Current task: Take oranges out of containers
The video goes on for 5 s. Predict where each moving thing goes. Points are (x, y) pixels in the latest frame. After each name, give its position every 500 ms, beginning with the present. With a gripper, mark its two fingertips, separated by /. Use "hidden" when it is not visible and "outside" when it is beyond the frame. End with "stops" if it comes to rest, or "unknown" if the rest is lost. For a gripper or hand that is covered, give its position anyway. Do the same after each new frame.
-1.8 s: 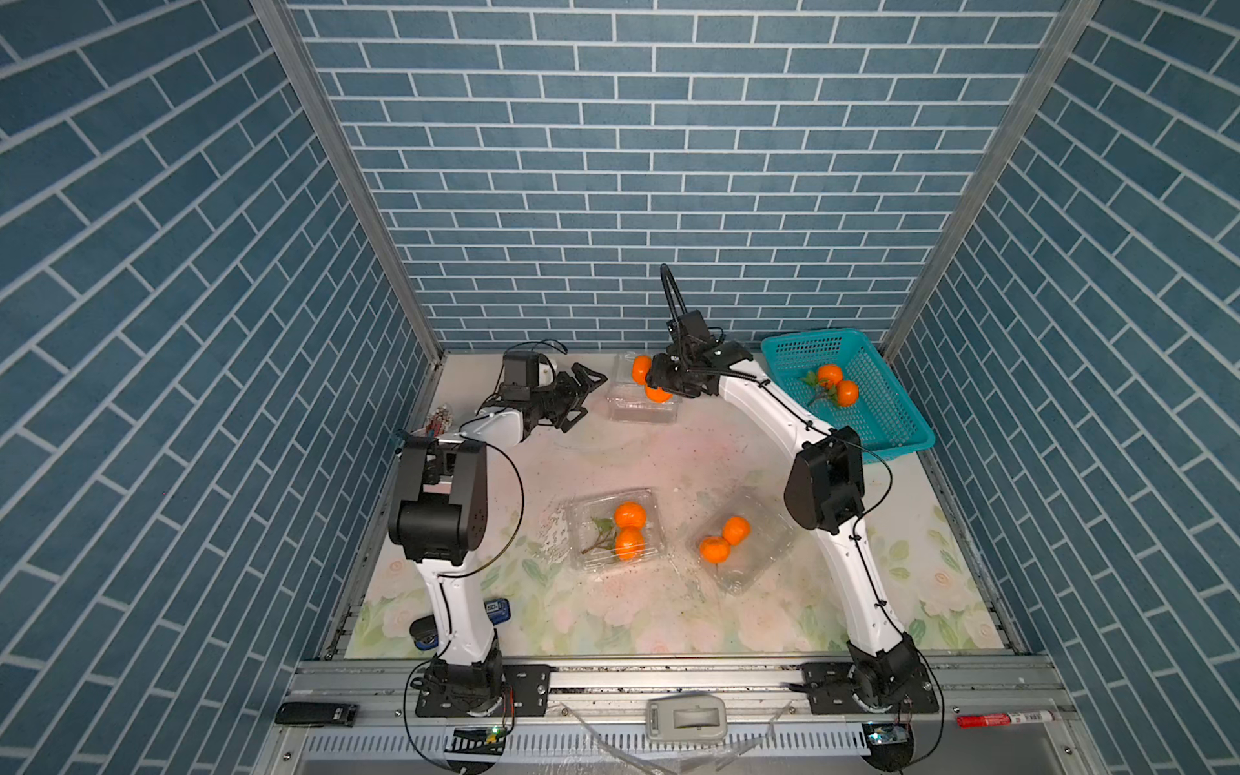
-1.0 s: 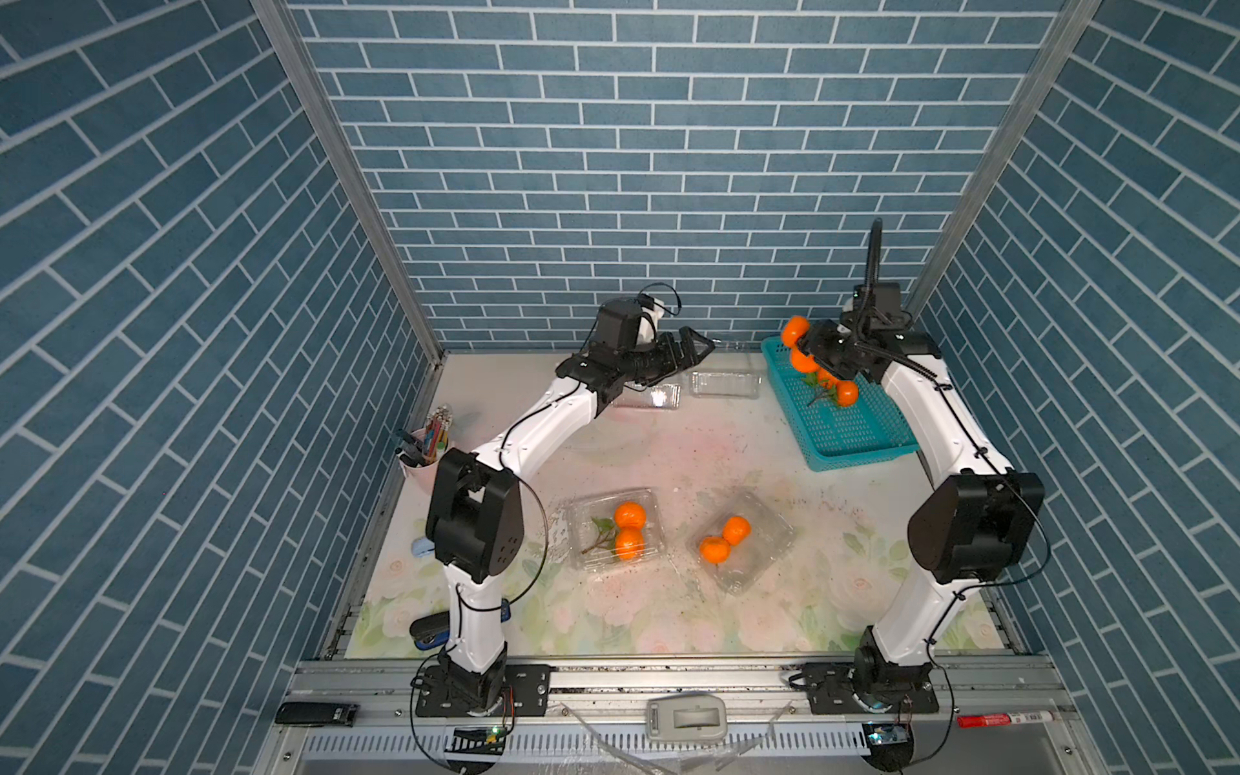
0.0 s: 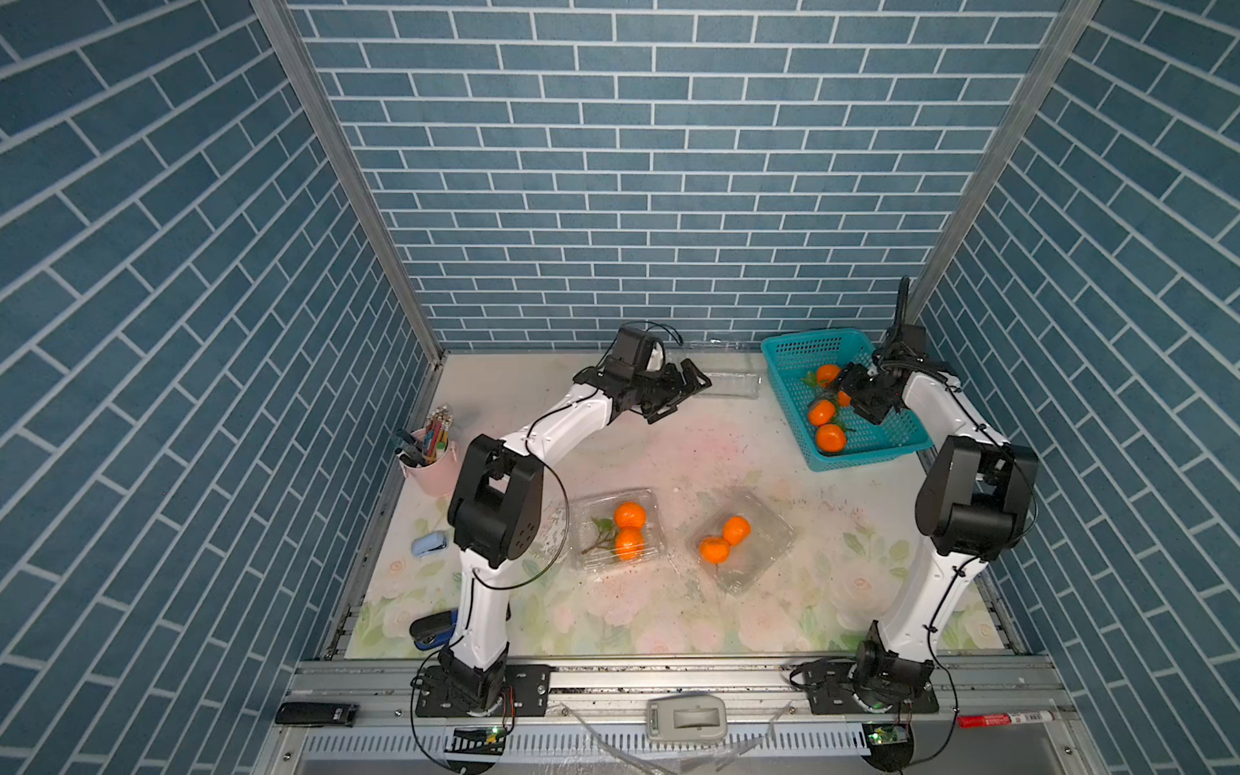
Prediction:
clear clamshell with two leafy oranges: (614, 529) (614, 529) (614, 529) (614, 529) (614, 529) (615, 529) (620, 530) (628, 521) (646, 479) (657, 461) (659, 457)
robot's left gripper: (678, 405)/(710, 382) (651, 416)/(680, 388) (652, 414)/(679, 386) (649, 400)/(676, 371) (628, 421)/(659, 392) (549, 492)/(585, 459) (566, 534)/(598, 500) (585, 525)/(614, 491) (614, 452)/(642, 422) (609, 446)/(640, 419) (602, 454)/(636, 431)
robot's right gripper: (828, 388)/(854, 409) (775, 368)/(809, 389) (756, 397)/(789, 417) (745, 396)/(777, 415) (722, 404)/(756, 420) (650, 460)/(690, 464) (632, 495)/(670, 495) (628, 498)/(662, 501) (663, 449)/(694, 461) (670, 433)/(704, 444) (689, 440)/(723, 451)

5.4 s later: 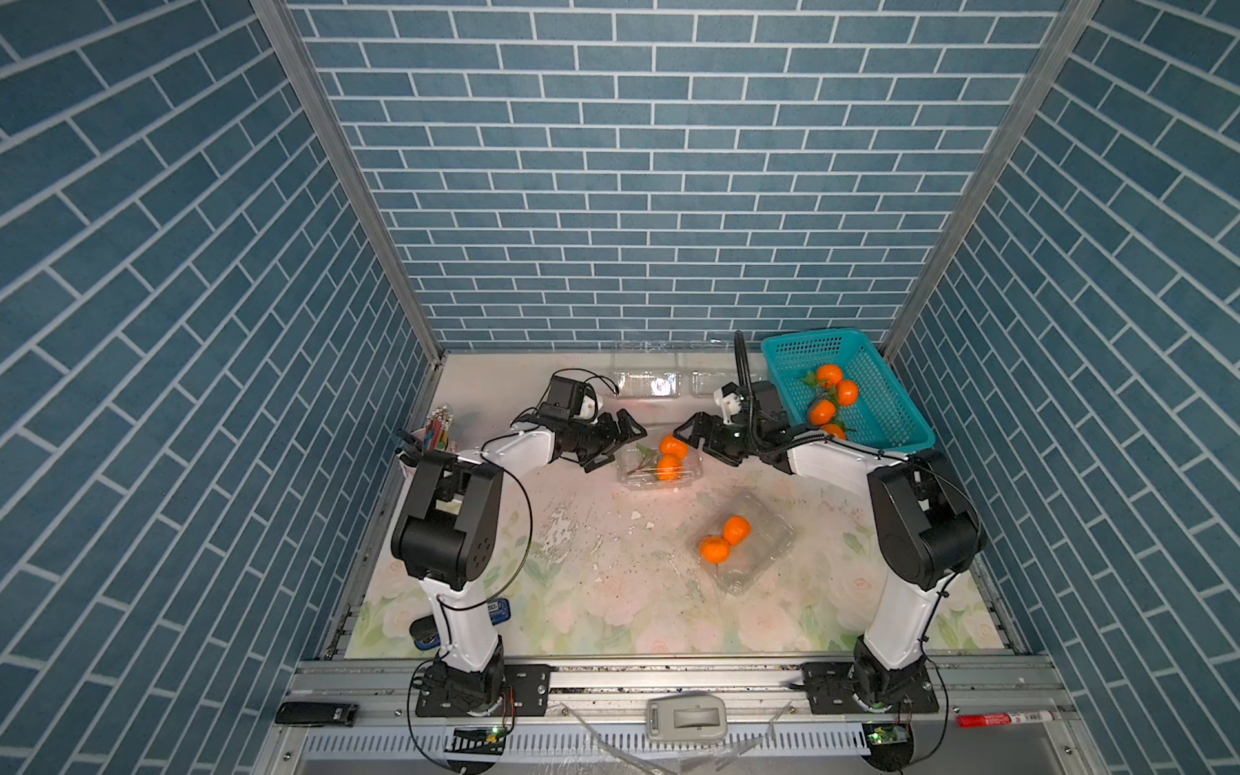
robot's left gripper: (615, 456)/(645, 433) (621, 452)/(649, 428) (621, 453)/(648, 429) (621, 454)/(648, 429) (620, 456)/(648, 431) (616, 455)/(642, 429) (614, 454)/(641, 428) (612, 451)/(638, 425) (609, 452)/(634, 425) (583, 453)/(604, 420) (613, 501)/(632, 470)
robot's right gripper: (676, 433)/(703, 447) (675, 438)/(697, 453) (679, 439)/(703, 454) (677, 436)/(701, 450) (675, 435)/(695, 448) (673, 431)/(685, 443) (670, 438)/(677, 448) (662, 444)/(666, 452) (666, 450)/(669, 453) (671, 446)/(671, 449) (668, 439)/(668, 442)

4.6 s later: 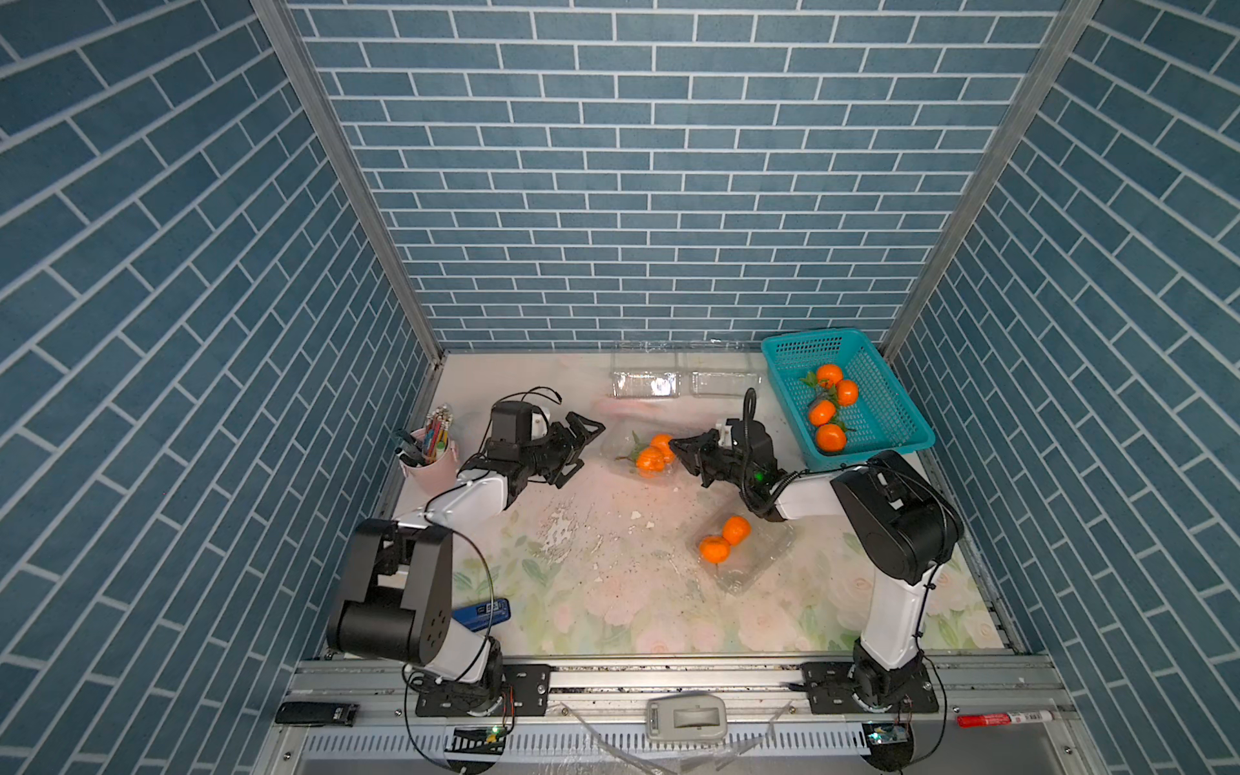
robot's left gripper: (583, 461)/(604, 428) (617, 510)/(636, 478) (622, 502)/(633, 470) (622, 502)/(632, 470) (622, 502)/(632, 471) (620, 500)/(630, 469) (615, 497)/(624, 467) (618, 500)/(627, 469) (619, 502)/(628, 472) (606, 503)/(616, 472) (587, 503)/(606, 468)
robot's right gripper: (670, 443)/(671, 446) (668, 438)/(669, 442) (671, 444)/(671, 447) (669, 443)/(669, 446) (664, 446)/(664, 448) (657, 445)/(657, 449) (648, 448)/(648, 455) (637, 443)/(637, 451) (633, 440)/(632, 449) (650, 447)/(654, 460) (664, 462)/(680, 472)

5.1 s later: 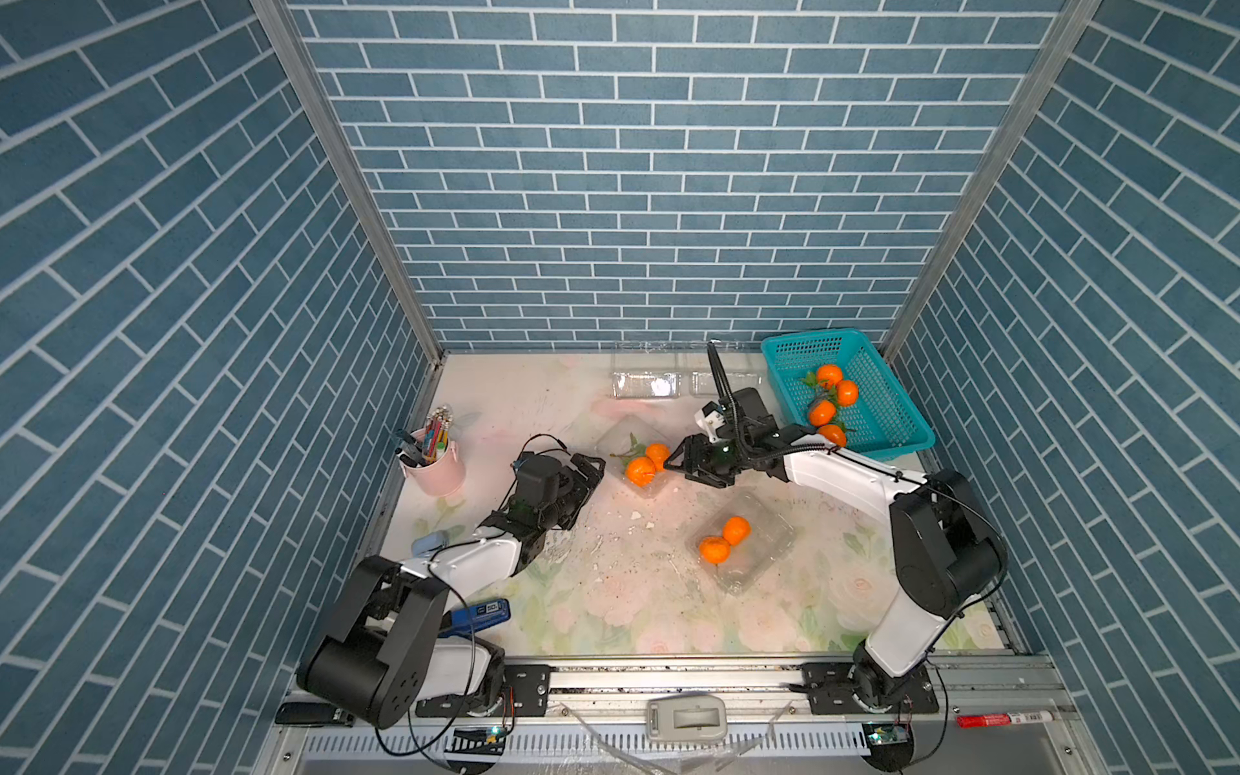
clear clamshell with two leafy oranges: (639, 457) (639, 457) (650, 454) (676, 448) (682, 451) (680, 451) (665, 446) (654, 444) (652, 444) (644, 446) (635, 446)
robot's left gripper: (582, 497)/(603, 463) (578, 438)/(612, 413) (606, 443)/(640, 424) (639, 462)/(673, 441) (618, 467)/(654, 445) (619, 461)/(656, 441) (623, 474)/(659, 454) (601, 487)/(637, 463) (585, 458)/(621, 434) (582, 468)/(617, 442) (572, 420)/(611, 403)
robot's right gripper: (666, 464)/(685, 474) (672, 467)/(699, 477) (665, 460)/(684, 468) (691, 433)/(712, 443) (711, 442)/(739, 453) (714, 458)/(746, 470) (684, 453)/(707, 458) (680, 441)/(707, 447) (684, 437)/(713, 442) (653, 434)/(680, 433) (684, 439)/(716, 445)

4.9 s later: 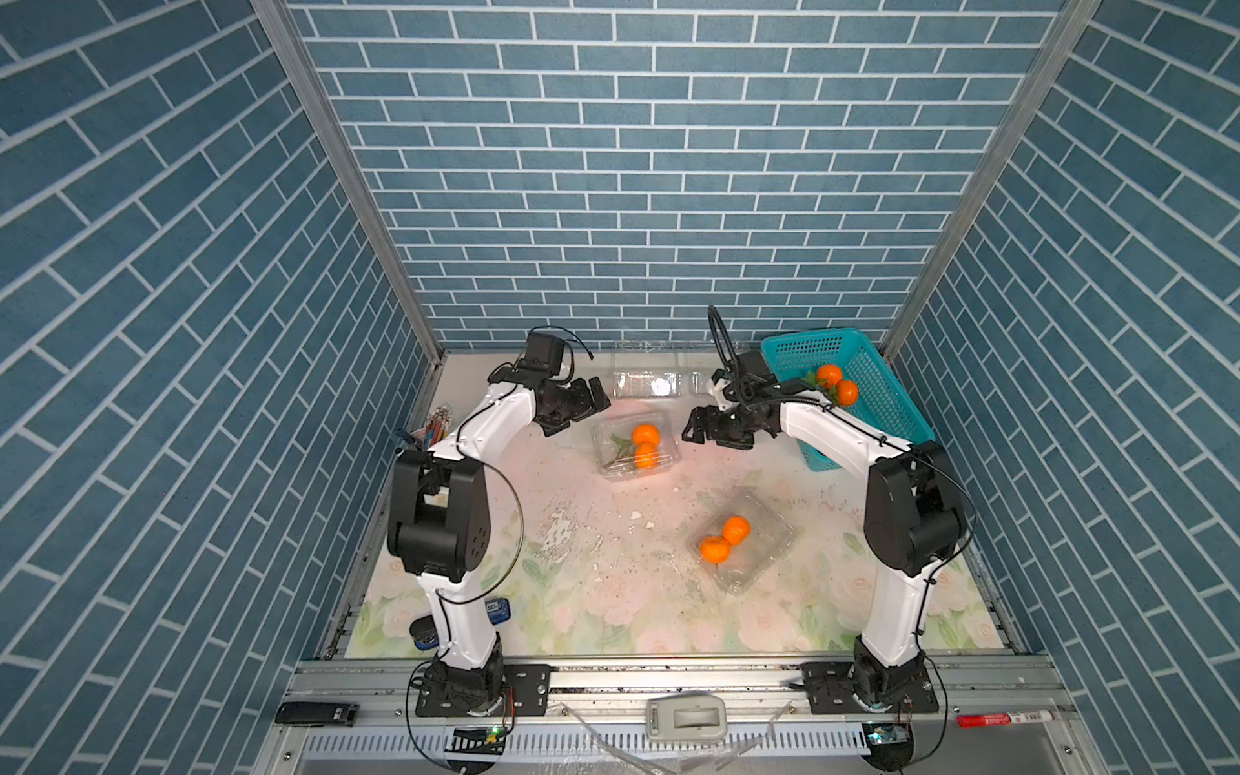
robot's left gripper: (571, 422)/(609, 404) (597, 414)/(637, 408) (607, 434)/(645, 425) (600, 434)/(637, 418) (598, 449)/(632, 428) stops
robot's right gripper: (682, 438)/(714, 443) (678, 458)/(705, 468) (671, 447)/(693, 462) (679, 435)/(702, 452) (641, 454)/(661, 475) (640, 441)/(657, 464) (648, 446)/(665, 469) (650, 444)/(667, 465) stops

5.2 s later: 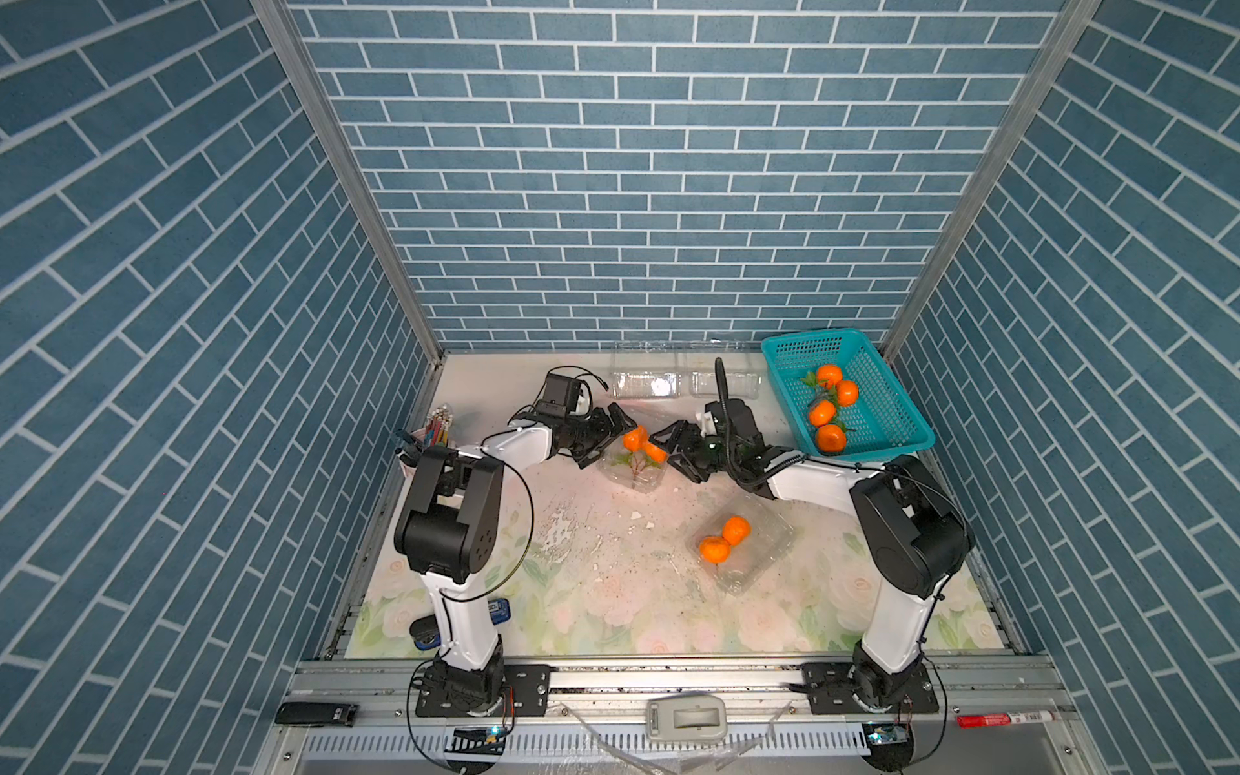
robot's left gripper: (607, 451)/(636, 425) (607, 452)/(636, 426) (607, 453)/(636, 427) (606, 454)/(635, 428) (607, 454)/(635, 427) (607, 454)/(636, 427) (608, 455)/(636, 428) (626, 449)/(654, 422) (597, 444)/(623, 415) (590, 494)/(610, 462) (604, 495)/(620, 462)

